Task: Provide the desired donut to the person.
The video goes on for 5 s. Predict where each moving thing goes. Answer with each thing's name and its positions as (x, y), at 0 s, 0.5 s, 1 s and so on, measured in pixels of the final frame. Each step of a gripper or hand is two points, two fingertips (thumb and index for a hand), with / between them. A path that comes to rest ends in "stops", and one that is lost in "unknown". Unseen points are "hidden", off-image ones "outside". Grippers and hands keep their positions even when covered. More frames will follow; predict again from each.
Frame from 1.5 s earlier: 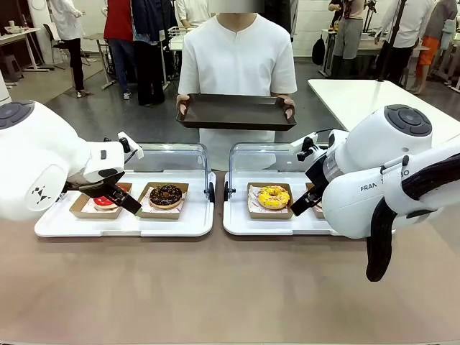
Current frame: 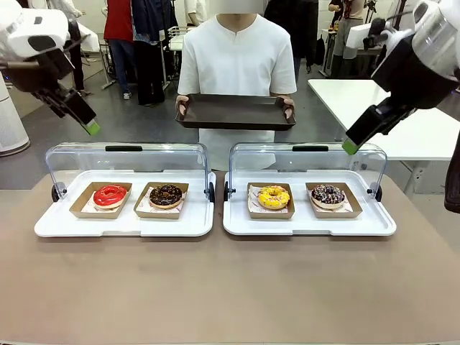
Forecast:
black serving tray: (236, 112) (235, 111) (235, 111) (235, 110) (234, 111) (232, 111) (231, 111) (229, 111) (227, 111) (224, 111) (222, 111)
hand on the left: (188, 98)/(183, 114) (188, 97)/(183, 113) (188, 96)/(182, 112) (188, 95)/(182, 111) (188, 95)/(181, 112) (188, 96)/(181, 112) (186, 97)/(179, 112) (185, 98)/(178, 113) (183, 98)/(176, 113) (182, 98)/(174, 113) (180, 98)/(172, 113)
hand on the right: (284, 101)/(287, 118) (284, 101)/(287, 117) (283, 100)/(287, 116) (283, 99)/(287, 116) (283, 100)/(286, 116) (283, 98)/(285, 113) (283, 89)/(286, 97) (283, 80)/(287, 81) (282, 78)/(286, 75) (274, 102)/(277, 111) (267, 125)/(267, 148)
robot's left gripper: (95, 133)/(68, 118) (95, 135)/(68, 119) (91, 136)/(71, 126) (62, 135)/(61, 132) (32, 121)/(40, 125) (12, 100)/(25, 104) (23, 113)/(32, 104) stops
robot's right gripper: (379, 135)/(347, 152) (380, 133)/(348, 151) (401, 137)/(391, 140) (441, 115)/(448, 111) outside outside stops

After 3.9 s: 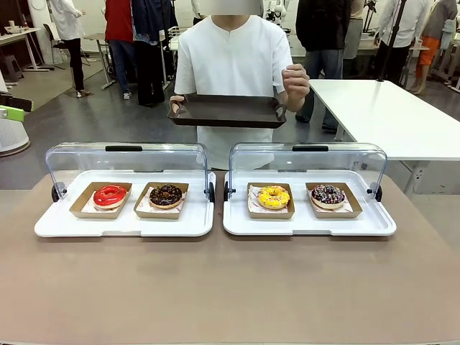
black serving tray: (227, 111) (225, 111) (223, 111) (217, 112) (215, 112) (219, 112) (223, 112) stops
hand on the left: (183, 98)/(177, 113) (182, 98)/(175, 113) (181, 98)/(173, 113) (174, 99)/(167, 113) (171, 100)/(164, 114) (176, 99)/(168, 113) (181, 98)/(173, 112) (183, 97)/(175, 110) stops
hand on the right: (283, 73)/(287, 68) (276, 97)/(278, 104) (268, 120)/(269, 141) (264, 126)/(265, 149) (263, 125)/(265, 148) (264, 123)/(266, 145) (265, 120)/(266, 140) stops
robot's right gripper: outside outside outside outside outside (423, 108)/(448, 118) (334, 131)/(353, 147) (307, 155)/(312, 176) (306, 153)/(313, 173) (300, 160)/(304, 181) (284, 191)/(284, 215)

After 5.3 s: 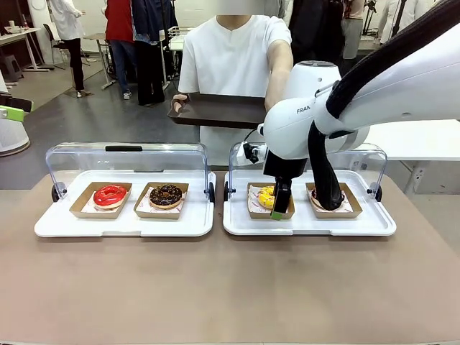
yellow donut in a paper box: (271, 201) (271, 201) (271, 201) (271, 201) (271, 201) (271, 201) (272, 201) (272, 201) (273, 196) (270, 170) (266, 137)
hand on the right: (267, 120)/(267, 142) (267, 120)/(267, 142) (268, 120)/(269, 142) (269, 120)/(270, 142) (270, 120)/(271, 142) (270, 120)/(271, 142) (271, 120)/(272, 142) (271, 120)/(272, 142) (276, 112)/(277, 131) (287, 92)/(291, 101) (282, 96)/(288, 107)
robot's right gripper: (277, 196)/(274, 218) (276, 193)/(273, 215) (270, 198)/(268, 221) (256, 199)/(254, 223) (256, 202)/(254, 223) (253, 206)/(252, 222) (254, 214)/(254, 217) (253, 215)/(253, 216) (257, 205)/(257, 205) (250, 174)/(250, 174) (243, 127)/(243, 128)

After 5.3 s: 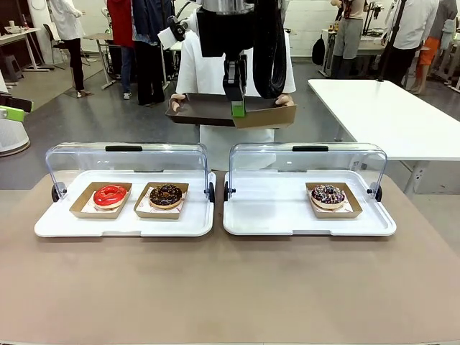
yellow donut in a paper box: (264, 117) (263, 118) (264, 117) (264, 117) (264, 117) (259, 106) (256, 98) (254, 107) (255, 115) (256, 122) (257, 127)
black serving tray: (228, 111) (226, 111) (224, 124) (222, 128) stops
hand on the left: (185, 96)/(176, 111) (179, 97)/(170, 111) (171, 110)/(160, 127) (169, 114)/(158, 131) stops
hand on the right: (276, 101)/(283, 116) (277, 103)/(284, 118) (283, 111)/(289, 130) stops
robot's right gripper: (239, 115)/(239, 115) (238, 115)/(238, 115) (238, 115)/(238, 115) (238, 115)/(238, 115) (238, 115)/(238, 115) (235, 105)/(235, 105) (234, 90)/(234, 90) (232, 102)/(232, 102) (235, 113)/(235, 113) (247, 107)/(243, 123) (247, 111)/(244, 123)

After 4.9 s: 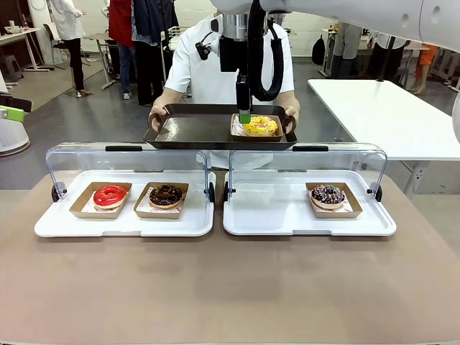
yellow donut in a paper box: (257, 127) (255, 127) (252, 126) (250, 125) (253, 119) (257, 117) (255, 121) (256, 121) (255, 119) stops
black serving tray: (221, 127) (218, 127) (215, 127) (214, 125) (216, 119) (225, 118) (226, 121) (227, 120) (227, 119) stops
hand on the left: (165, 114)/(156, 131) (164, 114)/(155, 131) (161, 114)/(151, 131) (160, 112)/(150, 130) (165, 105)/(154, 123) (176, 102)/(167, 120) (181, 105)/(172, 123) stops
hand on the right: (285, 113)/(287, 132) (284, 113)/(286, 131) (279, 112)/(282, 131) (277, 111)/(281, 129) (278, 106)/(282, 124) (278, 106)/(283, 122) (275, 111)/(280, 126) (276, 111)/(281, 125) (275, 109)/(280, 124) (279, 108)/(285, 123) (288, 104)/(299, 119)
robot's right gripper: (247, 112)/(244, 123) (247, 107)/(243, 122) (252, 101)/(250, 114) (313, 105)/(318, 121) (337, 135)/(345, 156) (336, 135)/(343, 156) (333, 135)/(348, 153) (374, 90)/(400, 101) (421, 103)/(442, 114) (437, 106)/(458, 119) (436, 106)/(457, 119)

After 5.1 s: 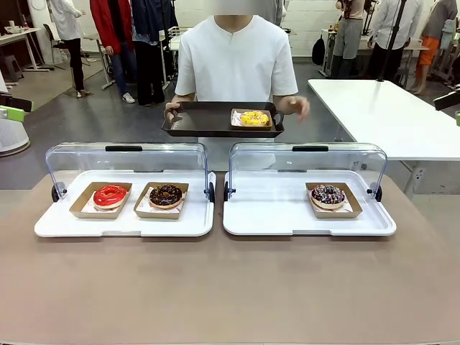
hand on the right: (290, 103)/(302, 119) (329, 71)/(344, 83) (340, 89)/(350, 104) (344, 119)/(346, 139) (341, 117)/(343, 140) (337, 115)/(341, 139) (333, 114)/(338, 139) (336, 116)/(340, 139) (336, 118)/(339, 141) stops
robot's right gripper: (436, 106)/(457, 119) (436, 106)/(457, 119) (436, 106)/(457, 119) (436, 106)/(457, 119) (436, 106)/(457, 119) (439, 103)/outside (426, 61)/(453, 75) (363, 119)/(376, 133) (356, 158)/(364, 176) stops

